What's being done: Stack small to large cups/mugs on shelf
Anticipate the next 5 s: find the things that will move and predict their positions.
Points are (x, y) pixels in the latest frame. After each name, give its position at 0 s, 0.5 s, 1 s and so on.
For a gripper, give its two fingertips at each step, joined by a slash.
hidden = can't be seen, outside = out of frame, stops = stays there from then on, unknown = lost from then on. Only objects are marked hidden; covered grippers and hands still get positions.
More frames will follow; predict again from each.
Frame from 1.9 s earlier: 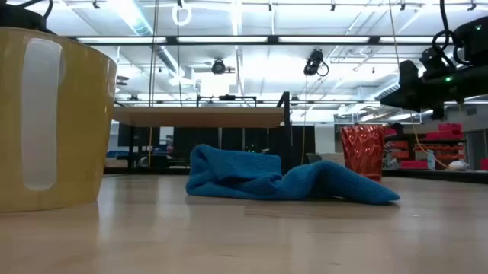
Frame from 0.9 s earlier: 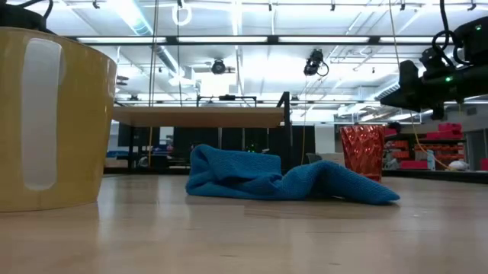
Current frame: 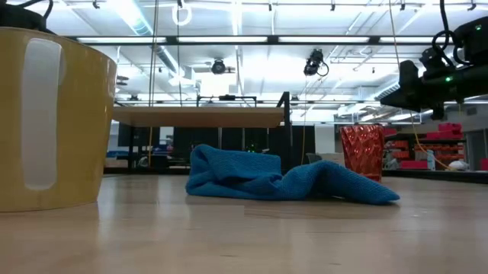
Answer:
robot's left gripper: (103, 96)/(109, 94) (103, 96)/(109, 94) (103, 96)/(109, 94) (103, 96)/(109, 94) (103, 97)/(109, 92) (107, 86)/(110, 79) (100, 26)/(98, 20) outside outside outside outside
robot's right gripper: (381, 102)/(381, 102) (381, 102)/(381, 102) (381, 102)/(381, 102) (381, 102)/(381, 102) (381, 101)/(381, 102) (380, 94)/(381, 95) (381, 80)/(381, 81) (383, 69)/(383, 69) stops

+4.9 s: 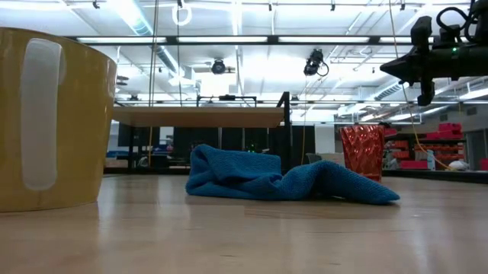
robot's left gripper: outside outside outside outside (56, 22)/(56, 21) (57, 31)/(58, 31) (62, 42)/(63, 41) (70, 44)/(70, 44) (74, 46)/(74, 46) stops
robot's right gripper: (380, 67)/(380, 68) (380, 67)/(380, 68) (380, 67)/(380, 68) (379, 67)/(379, 68) (376, 61)/(377, 61) (367, 58)/(367, 59) (372, 62)/(373, 62) (363, 77)/(363, 77) (359, 91)/(364, 92) (370, 117)/(376, 119) (367, 125)/(372, 126)

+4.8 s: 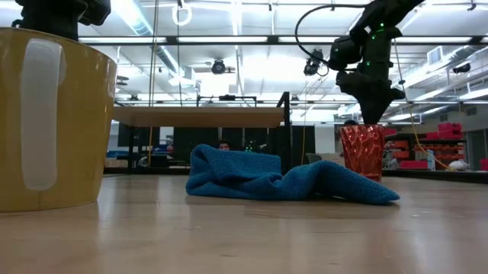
red textured cup: (363, 154) (364, 154) (365, 154) (366, 153) (367, 143) (357, 72) (285, 58) (255, 104) (242, 124) (242, 134) (244, 139)
robot's right gripper: (366, 124)/(372, 125) (367, 129)/(372, 130) (369, 133)/(374, 134) (376, 145)/(380, 145) (376, 139)/(377, 139) (362, 72)/(362, 72) (292, 62)/(292, 62) (261, 101)/(261, 101) (250, 120)/(250, 120) (249, 124)/(249, 124) (251, 128)/(251, 128)

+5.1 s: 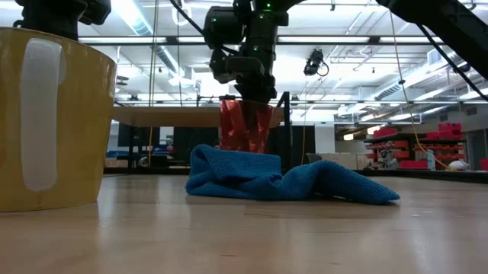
robot's left gripper: (74, 46)/(75, 45) (75, 46)/(75, 45) (75, 46)/(76, 44) (75, 46)/(76, 44) (75, 45)/(76, 44) (75, 45)/(76, 44) (75, 45)/(76, 43) (76, 45)/(77, 43) (81, 44)/(82, 42) (83, 43)/(84, 40) (86, 40)/(88, 37)
robot's right gripper: (251, 128)/(251, 128) (252, 132)/(252, 132) (252, 133)/(252, 133) (249, 136)/(249, 136) (247, 135)/(250, 136) (249, 125)/(252, 127) (259, 76)/(262, 80) outside outside outside outside

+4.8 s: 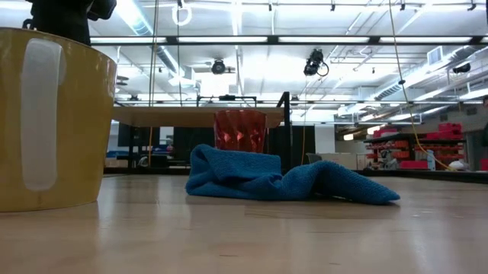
tall purple cup: hidden hidden hidden hidden hidden hidden (260, 4) (238, 11) (200, 23) (171, 64) (165, 91)
robot's left gripper: (86, 40)/(88, 37) (86, 40)/(88, 37) (86, 41)/(88, 36) (86, 41)/(88, 36) (86, 40)/(88, 37) (85, 39)/(86, 37) (62, 41)/(63, 39) (42, 41)/(43, 40) (13, 40)/(14, 39) (5, 42)/(6, 41) (11, 43)/(12, 42)
robot's right gripper: outside outside outside outside outside outside outside outside (228, 15)/(228, 15) (204, 54)/(204, 54) (195, 77)/(195, 77)

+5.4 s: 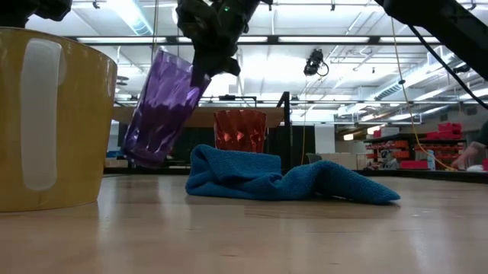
tall purple cup: (165, 108) (173, 112) (174, 114) (173, 117) (171, 121) (174, 124) (176, 127) (171, 128) stops
robot's right gripper: (193, 87)/(193, 87) (198, 90)/(198, 90) (197, 89)/(197, 89) (194, 94)/(194, 94) (194, 94)/(195, 94) (192, 92)/(194, 94) (188, 89)/(191, 93) (180, 85)/(184, 89) (181, 87)/(185, 91) (180, 86)/(184, 90) (181, 74)/(186, 79)

